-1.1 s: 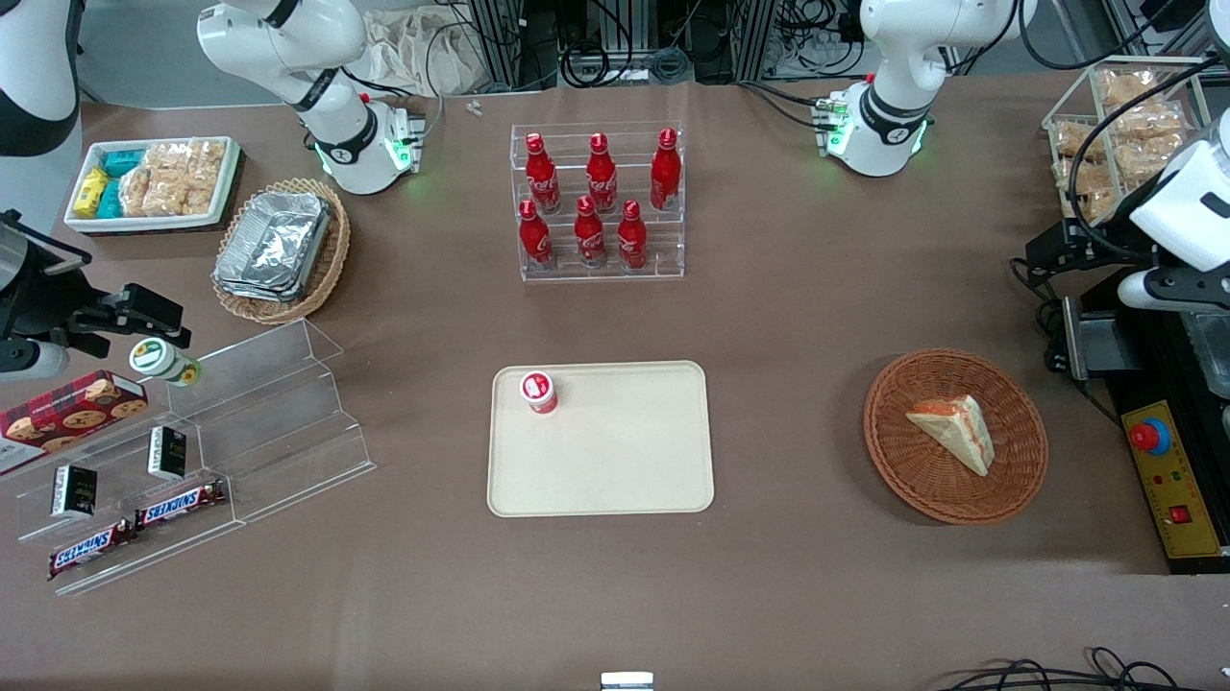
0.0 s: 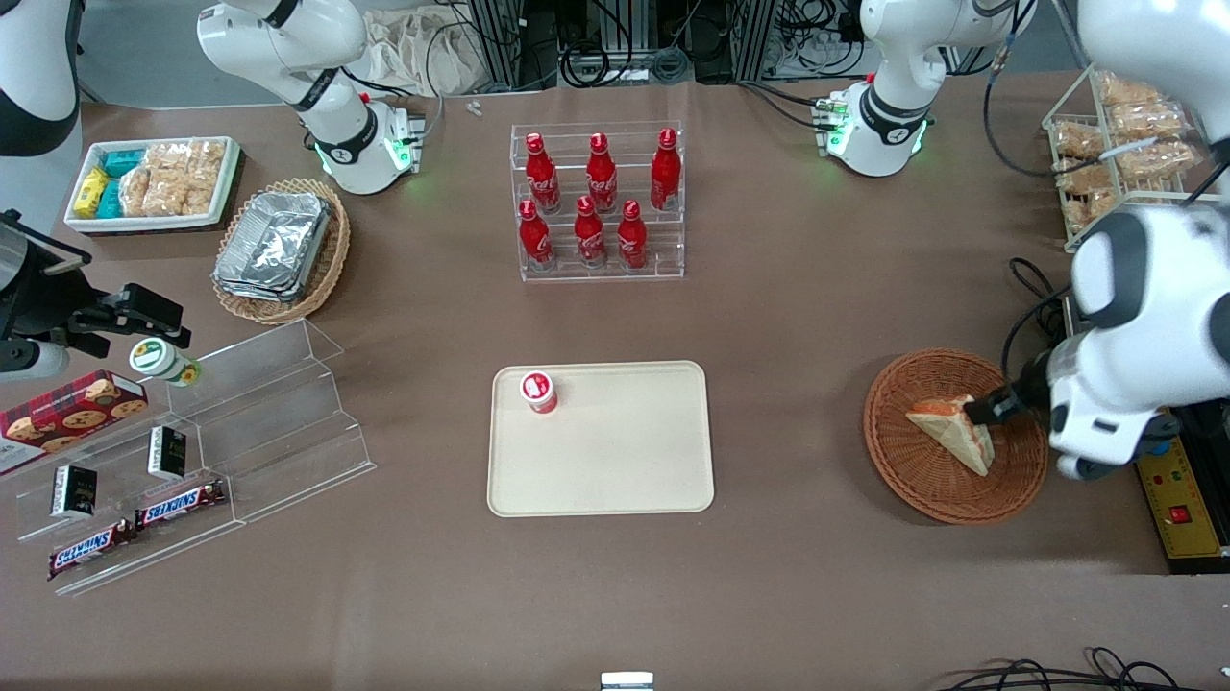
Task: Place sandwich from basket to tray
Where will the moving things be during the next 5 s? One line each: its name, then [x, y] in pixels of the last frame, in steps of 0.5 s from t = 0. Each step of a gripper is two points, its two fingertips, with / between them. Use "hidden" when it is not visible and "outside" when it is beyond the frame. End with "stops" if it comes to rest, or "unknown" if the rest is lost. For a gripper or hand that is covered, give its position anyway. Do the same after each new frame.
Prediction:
triangular sandwich: [955, 430] [955, 430] [955, 430] [963, 429] [988, 392] [832, 422] [740, 440] [683, 452] stops
gripper: [972, 414]/[1026, 384] [944, 432]/[979, 393] [944, 438]/[973, 400] [953, 433]/[964, 418] [979, 382]/[990, 375] [821, 407]/[833, 404] [710, 428]/[722, 427] [677, 430]/[691, 430] [667, 439]/[713, 438] [769, 410]/[835, 404] [907, 370]/[981, 369]

